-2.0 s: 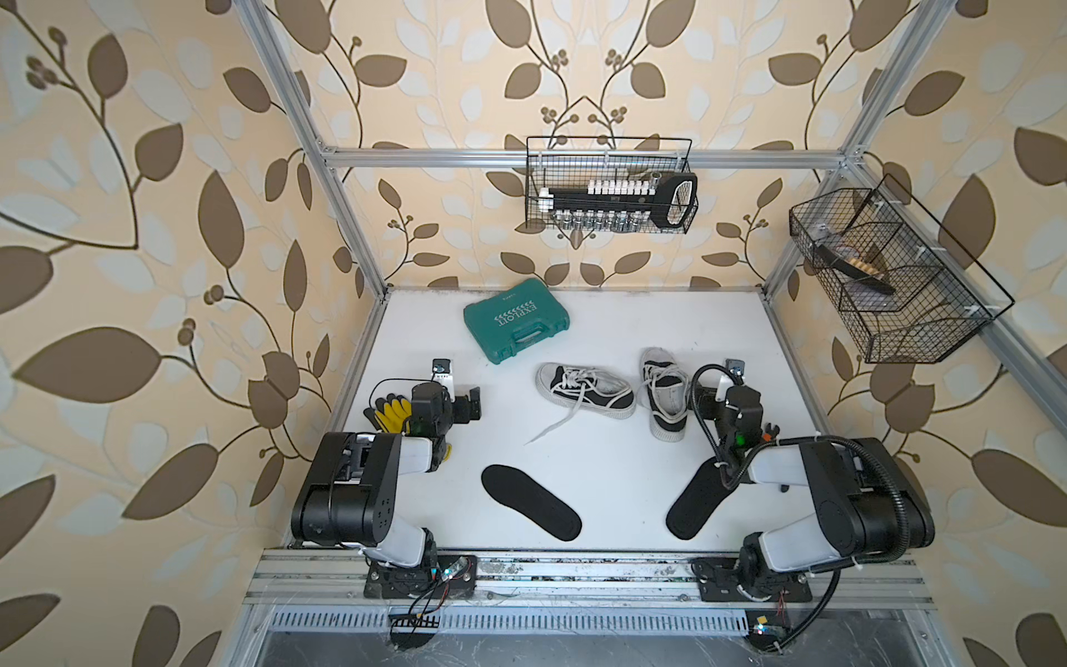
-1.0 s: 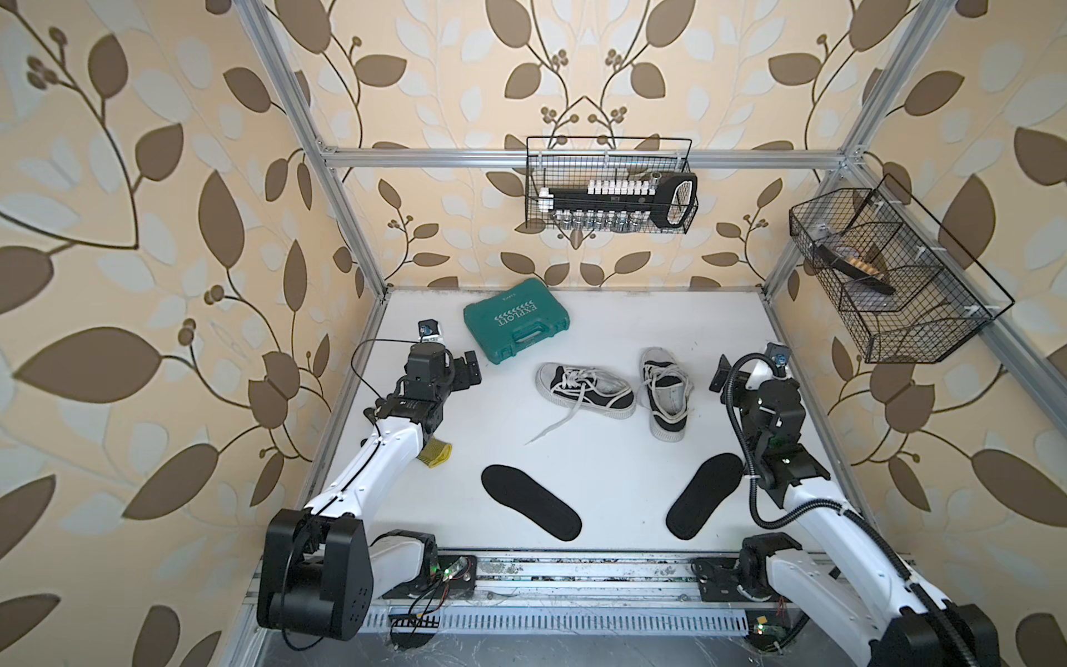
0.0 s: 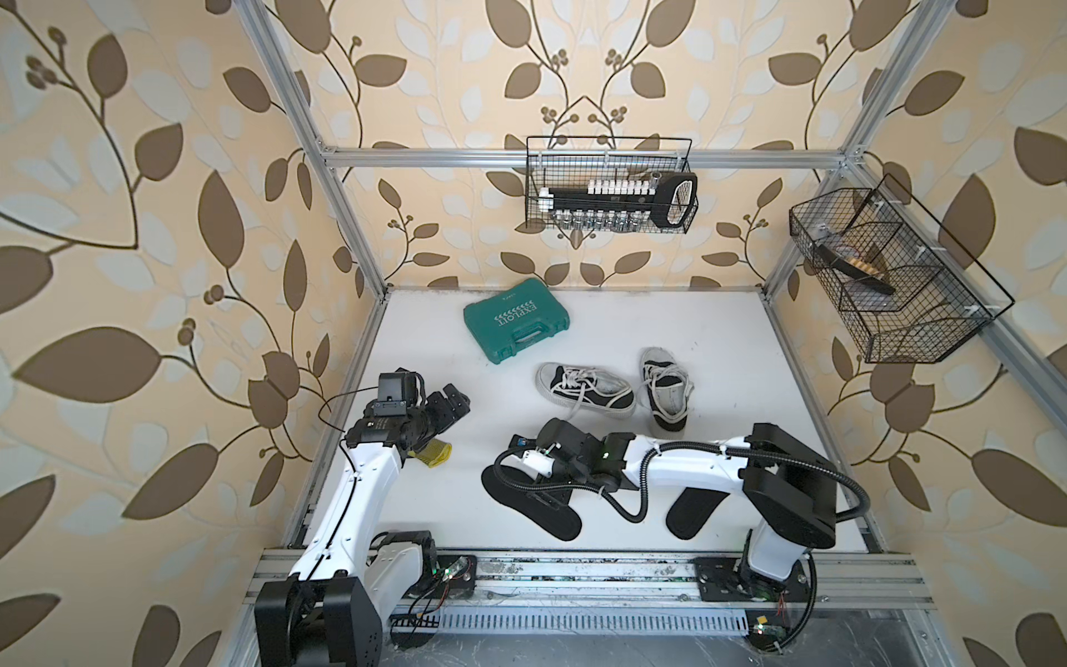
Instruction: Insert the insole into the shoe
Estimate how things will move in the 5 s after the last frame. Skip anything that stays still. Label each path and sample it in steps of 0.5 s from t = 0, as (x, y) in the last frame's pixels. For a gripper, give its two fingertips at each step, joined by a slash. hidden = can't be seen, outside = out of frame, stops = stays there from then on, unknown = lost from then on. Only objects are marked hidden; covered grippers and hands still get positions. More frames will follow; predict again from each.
black insole: (530, 502) (530, 501) (534, 495) (562, 456) (586, 417) (591, 404) (589, 404) (586, 402) stops
robot's left gripper: (436, 428)/(468, 401) (438, 431)/(469, 404) (441, 435)/(472, 408) (455, 423)/(482, 398) (497, 410)/(523, 393) (532, 389)/(552, 379) (565, 382)/(572, 378) (572, 373)/(572, 372) stops
robot's right gripper: (529, 495)/(541, 466) (526, 502)/(532, 481) (527, 484)/(527, 483) (565, 436)/(565, 435) (605, 397)/(605, 396) (604, 387)/(604, 387) (594, 392)/(594, 392) (591, 395)/(618, 377) (584, 405)/(614, 386) (567, 395)/(594, 380) (551, 398)/(581, 379)

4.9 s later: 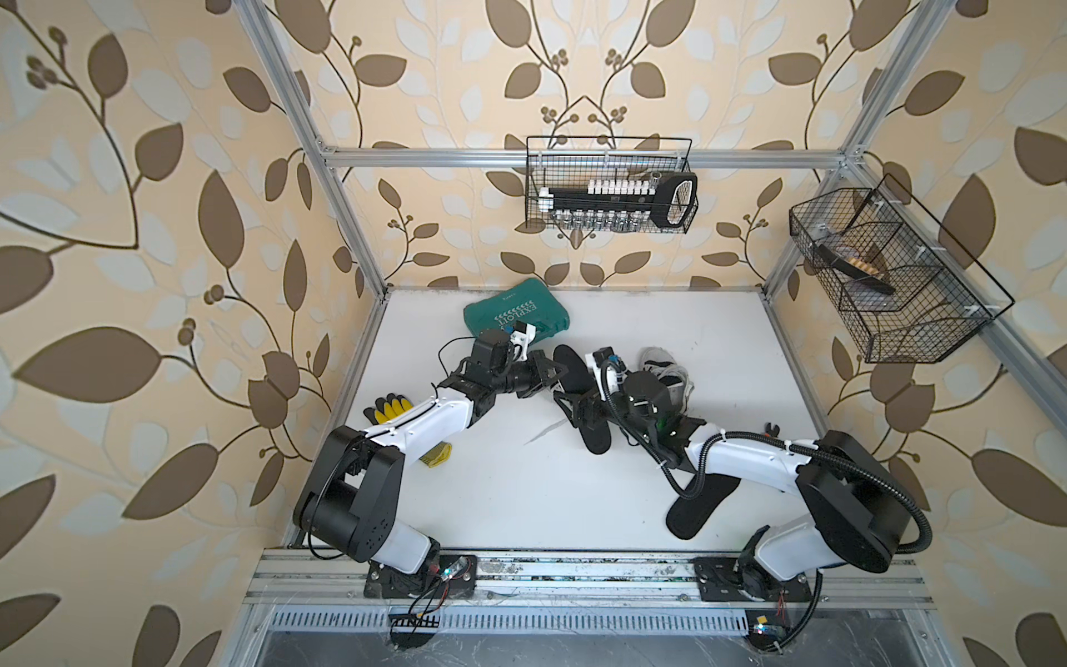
black insole: (582, 397) (578, 395) (579, 394) (589, 395) (607, 395) (625, 395) (696, 396) (734, 398) (747, 401) (748, 403) (747, 410)
robot's left gripper: (567, 371)/(567, 370) (565, 368)/(566, 367) (565, 368)/(566, 368) (566, 369)/(566, 368) (564, 371)/(568, 367) (560, 364)/(576, 354) (614, 377)/(632, 393) (648, 385)/(658, 404) (662, 380)/(671, 398) (664, 376)/(673, 394) (669, 380)/(670, 380)
robot's right gripper: (555, 396)/(583, 378) (558, 389)/(582, 374) (555, 388)/(585, 368) (555, 390)/(581, 372) (563, 387)/(578, 375) (594, 389)/(607, 382) (682, 380)/(698, 379) (722, 379)/(739, 381) (727, 383)/(743, 385) (729, 384)/(745, 386) (727, 395)/(742, 397)

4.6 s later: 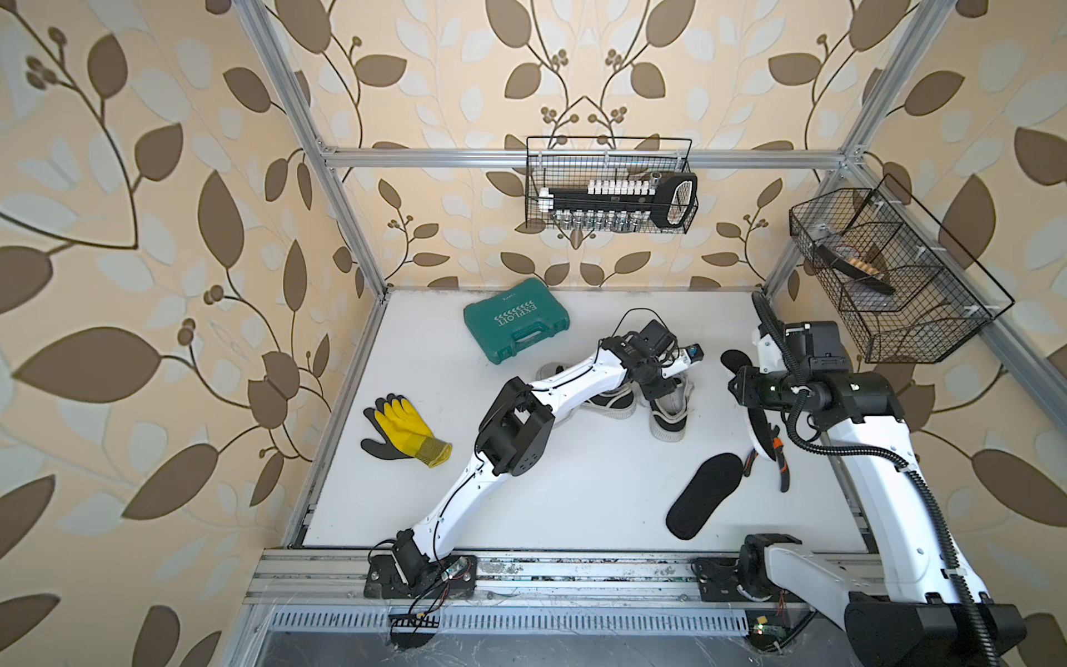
black insole: (749, 404) (747, 412) (748, 408) (747, 405) (744, 404) (734, 402) (686, 417) (649, 430) (627, 440) (609, 448) (605, 457)
grey and black sneaker: (665, 394) (665, 394) (666, 391) (662, 393) (651, 403) (619, 409) (560, 429) (535, 446) (546, 451) stops
robot's left gripper: (664, 375)/(671, 391) (669, 379)/(670, 380) (668, 375)/(669, 375) (683, 345)/(683, 346) (672, 363)/(673, 364) (613, 372)/(614, 373) (553, 403)/(554, 403) (531, 427)/(532, 426) (540, 432)/(541, 431) stops
robot's right gripper: (729, 386)/(744, 388) (727, 394)/(741, 396) (727, 393)/(740, 394) (728, 386)/(742, 388) (726, 386)/(739, 387) (712, 386)/(724, 386) (658, 406)/(667, 401) (624, 430)/(631, 424) (604, 439)/(610, 433) (583, 453)/(590, 448) (583, 461)/(589, 456)

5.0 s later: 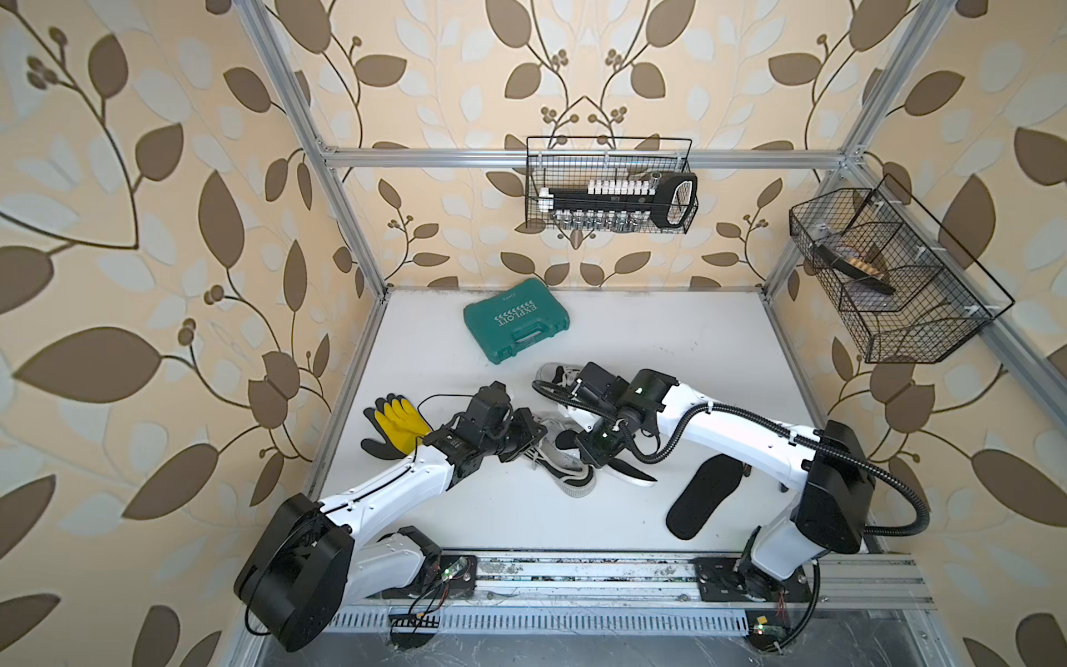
black insole: (605, 457) (592, 462) (582, 458) (575, 452) (570, 446) (575, 452) (575, 452) (574, 453) (567, 455) (553, 453) (544, 453)
robot's right gripper: (583, 461)/(589, 456) (572, 468)/(579, 463) (560, 464)/(567, 459) (554, 453)/(560, 448) (547, 452)/(556, 444) (549, 458)/(574, 434) (573, 468)/(599, 439) (579, 469)/(593, 452) (579, 462)/(583, 458) (568, 459)/(572, 457) (558, 459)/(562, 457)

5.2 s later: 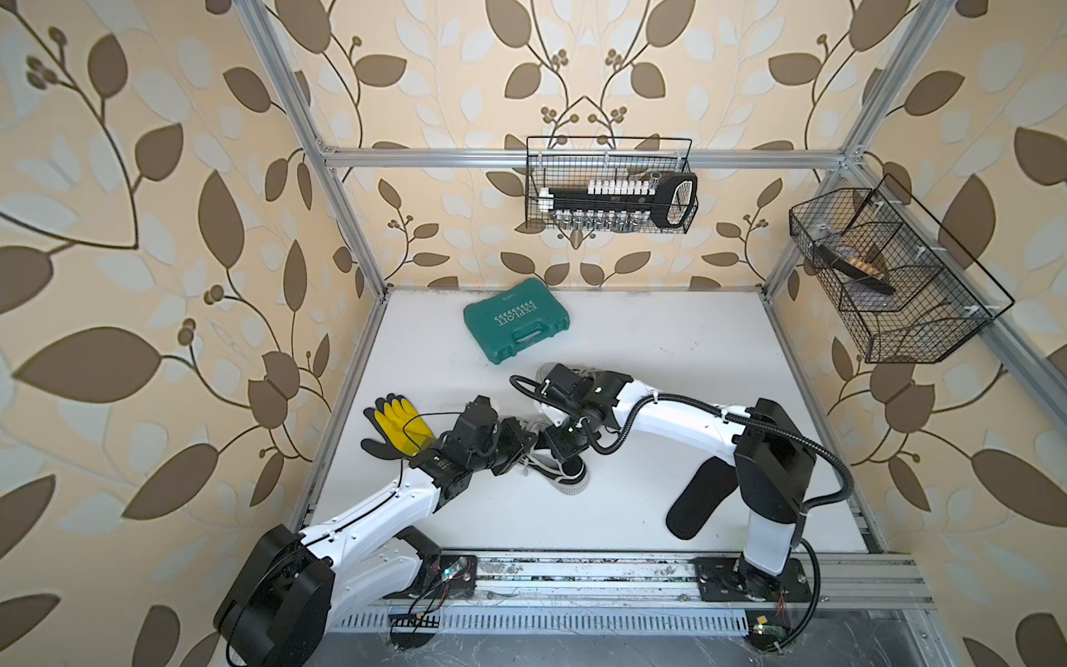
robot's right gripper: (553, 455)/(556, 453) (544, 457)/(563, 446) (564, 471)/(591, 447) (564, 481)/(582, 458) (565, 470)/(574, 458) (553, 463)/(561, 453) (579, 448)/(606, 427) (590, 443)/(610, 437) (583, 442)/(594, 441) (588, 450)/(589, 450) (572, 455)/(573, 455)

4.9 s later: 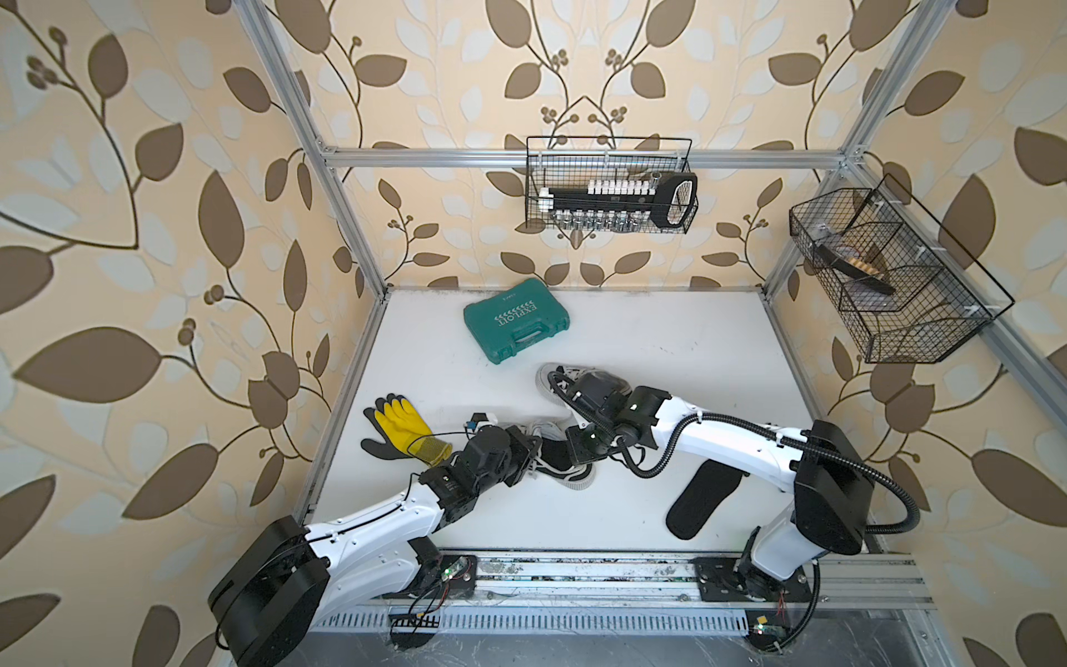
robot's right gripper: (573, 454)/(574, 454) (569, 463)/(570, 463) (581, 452)/(592, 447) (586, 444)/(594, 439) (577, 449)/(579, 448) (575, 437)/(578, 435) (574, 438)/(576, 437) (570, 432)/(571, 431) (585, 436)/(585, 435) stops

